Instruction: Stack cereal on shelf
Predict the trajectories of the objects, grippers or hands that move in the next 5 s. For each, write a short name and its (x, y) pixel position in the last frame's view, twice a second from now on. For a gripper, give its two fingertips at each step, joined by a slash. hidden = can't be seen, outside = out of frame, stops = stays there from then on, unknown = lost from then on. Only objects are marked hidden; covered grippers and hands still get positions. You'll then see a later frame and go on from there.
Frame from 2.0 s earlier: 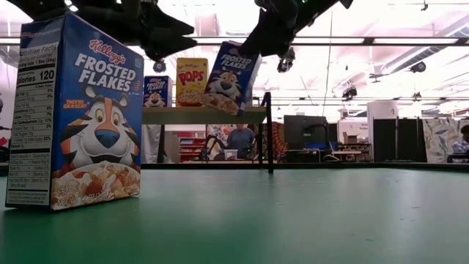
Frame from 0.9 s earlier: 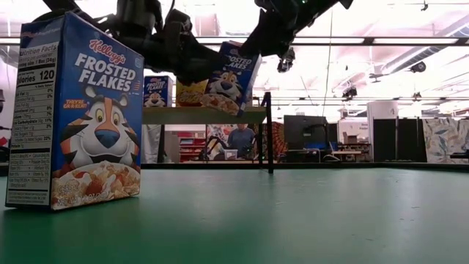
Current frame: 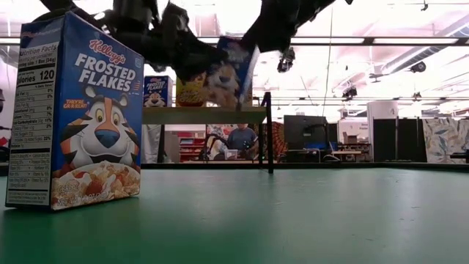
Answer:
blue Frosted Flakes box: (229, 73) (178, 21) (157, 30) (149, 58) (141, 81) (136, 84) stops
robot's left gripper: (227, 59)/(226, 53) (178, 7)/outside (141, 30)/(147, 28) (138, 55)/(147, 56) (136, 68)/(147, 69) (137, 73)/(150, 74) (131, 60)/(145, 59) (135, 46)/(148, 47) (134, 49)/(147, 48) (126, 40)/(137, 36) (131, 52)/(142, 49)
robot's right gripper: (243, 47)/(244, 55) (248, 13)/(249, 24) (248, 18)/(248, 27) (246, 16)/(247, 25) (247, 16)/(247, 26) (247, 11)/(247, 23) (247, 12)/(247, 23) (249, 17)/(248, 27) (254, 35)/(253, 44) (255, 39)/(253, 46) (259, 48)/(256, 54)

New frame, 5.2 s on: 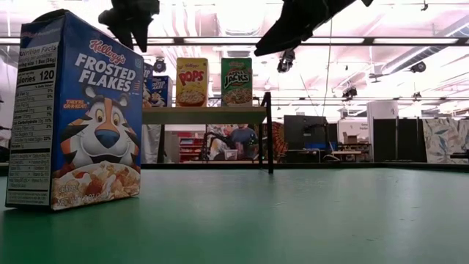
blue Frosted Flakes box: (134, 85) (134, 85) (134, 85) (134, 85) (133, 85) (140, 84) (148, 83) stops
robot's left gripper: (134, 55)/(144, 53) (134, 61)/(144, 60) (134, 64)/(144, 64) (134, 67)/(144, 68) (134, 70)/(141, 70) (137, 69)/(140, 70) (154, 63)/(151, 64) (153, 65)/(148, 67) stops

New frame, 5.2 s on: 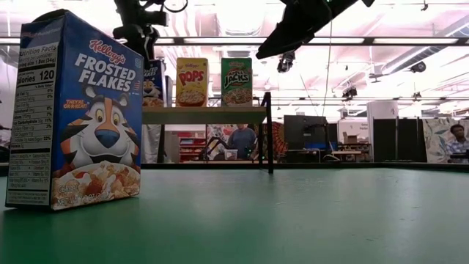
robot's left gripper: (154, 68)/(150, 69) (155, 67)/(150, 69) (161, 52)/(156, 53) (160, 58)/(160, 58) (156, 67)/(156, 67) (151, 68)/(151, 68) (155, 58)/(155, 58) (151, 64)/(151, 64) (146, 74)/(146, 74) (144, 76)/(144, 76) (145, 78)/(145, 78)

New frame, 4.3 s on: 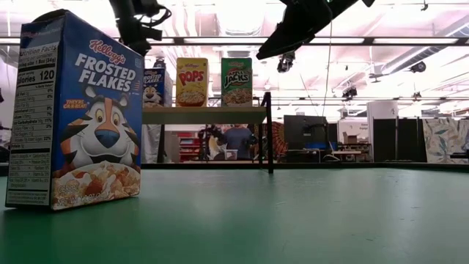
robot's left gripper: (144, 76)/(144, 76) (145, 77)/(145, 77) (144, 82)/(144, 82) (146, 80)/(146, 80) (145, 72)/(145, 72) (155, 64)/(155, 64) (160, 76)/(160, 76) (158, 73)/(158, 73) (163, 49)/(163, 49) (169, 29)/(169, 29) (155, 61)/(155, 61)

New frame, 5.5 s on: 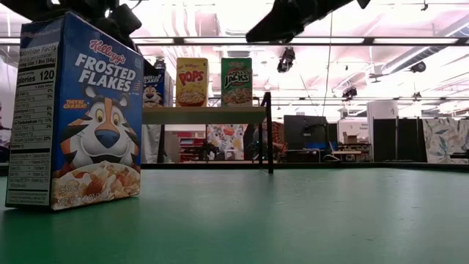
robot's left gripper: (159, 73)/(159, 73) (161, 73)/(161, 73) (160, 73)/(160, 73) (160, 73)/(160, 73) (161, 72)/(161, 72) (161, 71)/(161, 71) (161, 71)/(161, 71) (161, 71)/(161, 71) (161, 71)/(161, 71) (162, 70)/(162, 70) (173, 26)/(173, 26)
robot's right gripper: (249, 39)/(248, 42) (243, 31)/(243, 31) (240, 19)/(240, 19) (218, 19)/(218, 19) (206, 34)/(206, 34) (208, 52)/(208, 52) (210, 58)/(210, 58) (207, 64)/(207, 64) (207, 60)/(207, 60) (203, 51)/(203, 51) (214, 37)/(214, 37)

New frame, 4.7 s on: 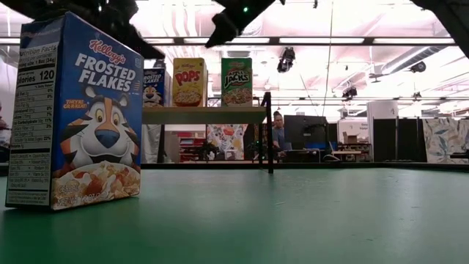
robot's left gripper: (165, 58)/(165, 58) (183, 27)/(183, 27) (202, 58)/(202, 58) (202, 67)/(202, 67) (199, 68)/(199, 68) (196, 50)/(196, 50) (193, 18)/(193, 18) outside outside (70, 35)/(105, 4) (65, 62)/(103, 34)
robot's right gripper: (205, 48)/(205, 48) (218, 31)/(218, 31) (242, 22)/(242, 22) (255, 24)/(255, 24) (254, 26)/(254, 26) (255, 26)/(255, 26) (258, 37)/(258, 37) (257, 36)/(257, 36) (255, 28)/(255, 28) stops

